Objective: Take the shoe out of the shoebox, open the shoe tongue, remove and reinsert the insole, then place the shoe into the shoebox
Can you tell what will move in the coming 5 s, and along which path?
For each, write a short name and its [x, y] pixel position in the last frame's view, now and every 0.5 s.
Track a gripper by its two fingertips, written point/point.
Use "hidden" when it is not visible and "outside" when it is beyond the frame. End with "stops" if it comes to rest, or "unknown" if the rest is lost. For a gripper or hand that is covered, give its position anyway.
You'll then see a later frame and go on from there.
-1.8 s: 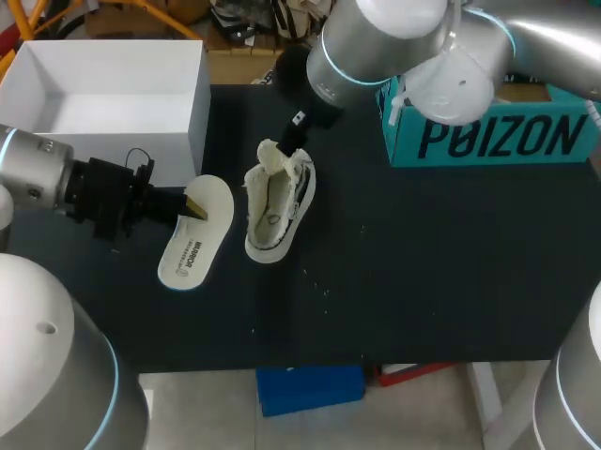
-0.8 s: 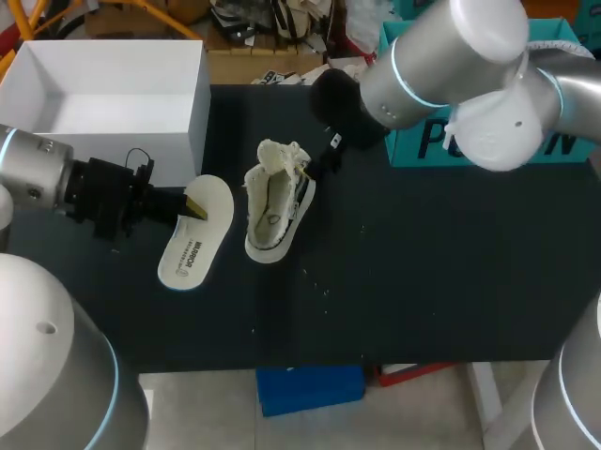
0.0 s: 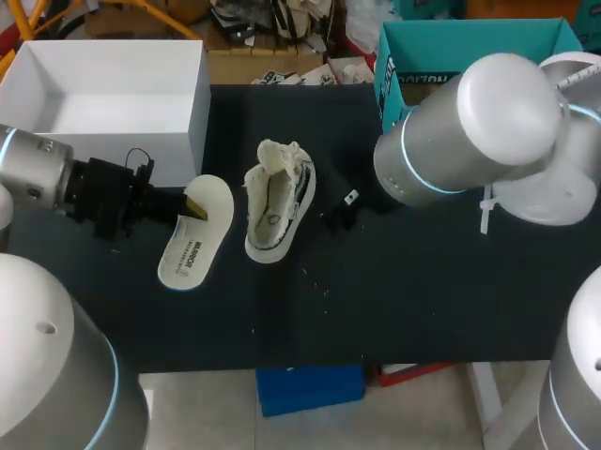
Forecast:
white insole: [196, 233] [197, 235] [200, 243] [210, 245] [226, 245] [242, 240] [254, 233] [261, 226] stops
robot's left gripper: [204, 216]/[203, 219] [205, 219]/[204, 221] [213, 231]/[212, 233] [217, 226]/[216, 228] [242, 241]/[240, 244] [253, 236]/[252, 237] [263, 223]/[261, 225] [268, 217]/[266, 219] [270, 212]/[268, 215] [271, 205]/[261, 217] [261, 217]/[259, 219]

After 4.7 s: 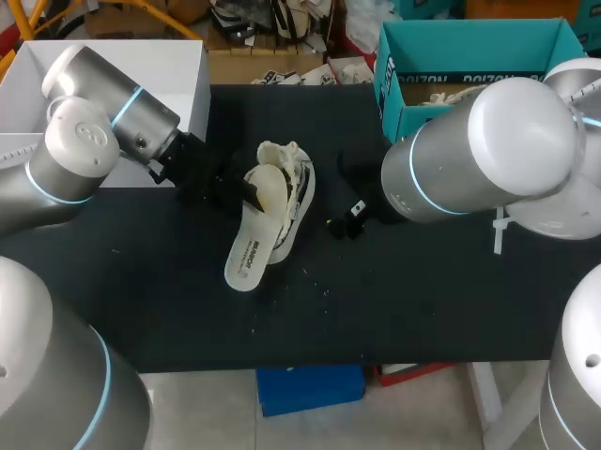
white insole: [257, 227] [260, 224] [260, 226] [260, 228] [261, 233] [262, 241] [262, 243] [262, 243] [265, 243] [268, 244] [257, 243]
robot's left gripper: [267, 209]/[256, 220] [258, 216]/[256, 218] [259, 220]/[257, 223] [268, 215]/[265, 218] [277, 204]/[253, 232] [261, 222]/[248, 233] [257, 238]/[245, 245] [253, 237]/[248, 242] [254, 236]/[248, 243] [255, 241]/[255, 241] [247, 237]/[247, 238]

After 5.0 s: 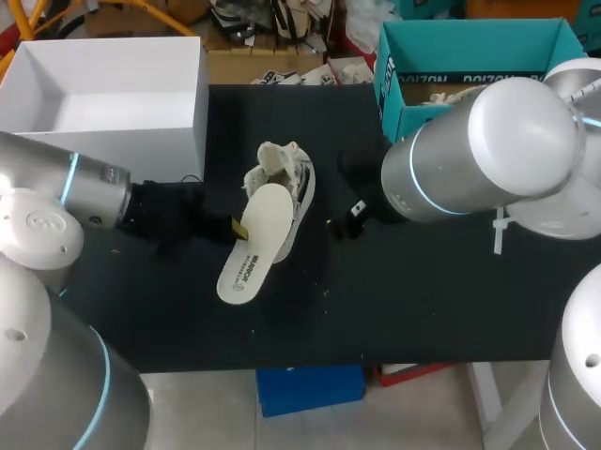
white insole: [257, 243] [231, 248] [233, 241] [242, 234] [255, 225] [263, 218] [269, 211] stops
robot's left gripper: [247, 237]/[247, 238] [227, 240]/[226, 241] [228, 235]/[228, 236] [237, 224]/[237, 224] [248, 217]/[247, 217] [261, 205]/[260, 206] [267, 200]/[266, 201] [270, 195]/[270, 196] [270, 192]/[251, 206] [260, 209]/[244, 220] [257, 217]/[246, 223]

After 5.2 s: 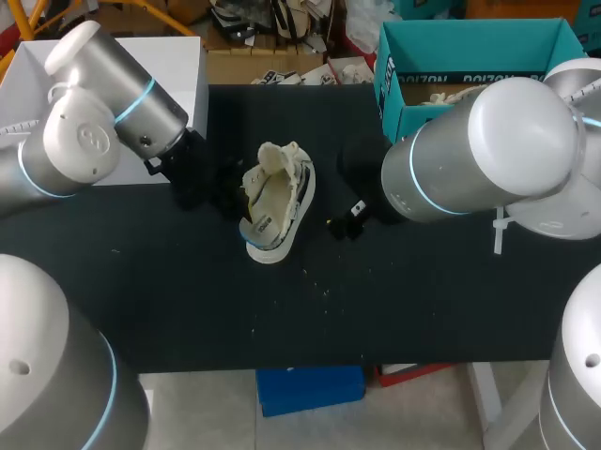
white insole: [271, 208] [274, 203] [277, 199] [281, 196] [280, 199] stops
robot's left gripper: [253, 221]/[252, 222] [259, 213]/[258, 214] [267, 207]/[266, 207] [274, 210]/[273, 210] [274, 203]/[255, 213] [260, 215]/[257, 216] [259, 232]/[259, 232] [266, 233]/[266, 233] [260, 223]/[260, 223] [271, 227]/[271, 227] [275, 235]/[275, 235]

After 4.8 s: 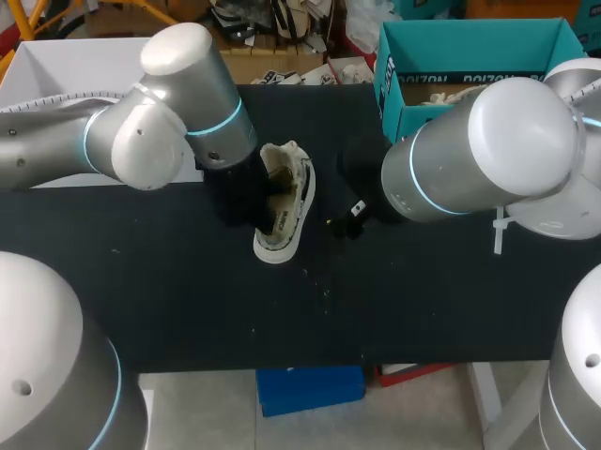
robot's left gripper: [273, 232]/[273, 232] [280, 236]/[280, 236] [275, 213]/[275, 213] [258, 184]/[242, 196] [268, 176]/[231, 206] [258, 165]/[226, 200] [252, 158]/[226, 194] stops

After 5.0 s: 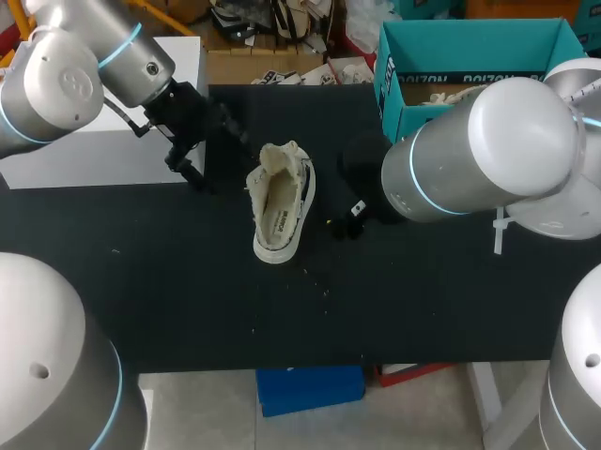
robot's left gripper: [252, 158]/[226, 194] [252, 157]/[226, 194] [250, 141]/[243, 154] [269, 134]/[268, 134] [276, 155]/[276, 155] [280, 175]/[280, 175] [270, 165]/[270, 165] [250, 165]/[250, 165] [248, 159]/[238, 177] [252, 152]/[234, 184] [249, 148]/[232, 178]

